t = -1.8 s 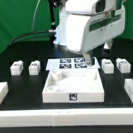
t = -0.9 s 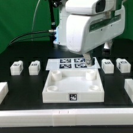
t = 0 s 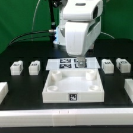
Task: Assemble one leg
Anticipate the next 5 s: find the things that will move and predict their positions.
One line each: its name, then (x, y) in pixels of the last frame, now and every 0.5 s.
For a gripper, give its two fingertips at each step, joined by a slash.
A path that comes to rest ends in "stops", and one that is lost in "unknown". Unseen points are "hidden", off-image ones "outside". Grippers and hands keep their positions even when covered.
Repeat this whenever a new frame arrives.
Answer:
white square tabletop: (73, 86) (73, 86) (73, 86) (73, 86) (73, 86) (73, 86) (73, 85) (73, 85) (81, 88) (93, 92) (101, 94)
gripper: (83, 65)/(89, 56) (75, 68)/(78, 59) (71, 68)/(71, 59) (69, 68)/(70, 59) (67, 77)/(68, 67) (67, 75)/(68, 69) (67, 72)/(67, 71) (67, 72)/(67, 71) (74, 74)/(74, 73) (83, 77)/(83, 76) (88, 79)/(88, 78)

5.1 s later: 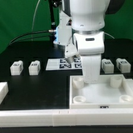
gripper: (89, 79)/(88, 78) (89, 81)/(89, 80) (88, 85)/(87, 76) (91, 86)/(91, 75) (93, 76)/(94, 66) (91, 70)/(95, 61) (84, 70)/(98, 63) (94, 66)/(112, 62) (114, 61)/(132, 58) (115, 62)/(132, 59) (113, 57)/(131, 55)

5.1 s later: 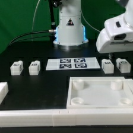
white table leg with tags: (123, 66) (123, 66) (123, 66) (123, 66) (123, 66) (124, 66) (124, 66) (124, 66) (122, 54) (121, 46) (121, 47)
gripper: (113, 56)/(131, 55) (115, 58)/(132, 56) (118, 61)/outside (117, 63)/outside (117, 65)/outside (116, 66)/(132, 64) (121, 66)/(128, 65) (121, 65)/(128, 65) (119, 55)/(126, 54) (117, 45)/(125, 44) (118, 47)/(127, 46)

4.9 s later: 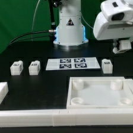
white table leg with tags: (122, 47) (119, 48) (105, 48) (108, 51) (121, 60) (122, 62) (123, 67) (124, 71) (126, 76) (128, 82) (129, 85)
gripper: (118, 46)/(126, 45) (112, 45)/(121, 44) (99, 46)/(109, 45) (102, 49)/(112, 47) (114, 56)/(124, 55) (115, 59)/(125, 57) (115, 62)/(126, 61) (120, 70)/(131, 68) (119, 71)/(130, 69) (123, 79)/outside (122, 81)/outside

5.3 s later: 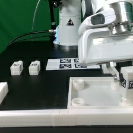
white table leg with tags: (128, 85) (129, 82) (126, 86) (127, 87) stops
gripper: (122, 81)/outside (123, 78)/outside (120, 83)/(131, 81) (121, 83)/(132, 81) (117, 81)/outside (117, 81)/outside (117, 81)/outside (117, 81)/outside (115, 84)/outside (122, 83)/outside (121, 82)/outside

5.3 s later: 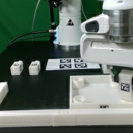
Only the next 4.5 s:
gripper: (119, 81)/(132, 83) (121, 79)/(130, 84) (120, 79)/(131, 86) (117, 79)/outside (117, 82)/outside (116, 84)/outside (122, 83)/outside (123, 83)/outside (123, 81)/outside (125, 81)/outside

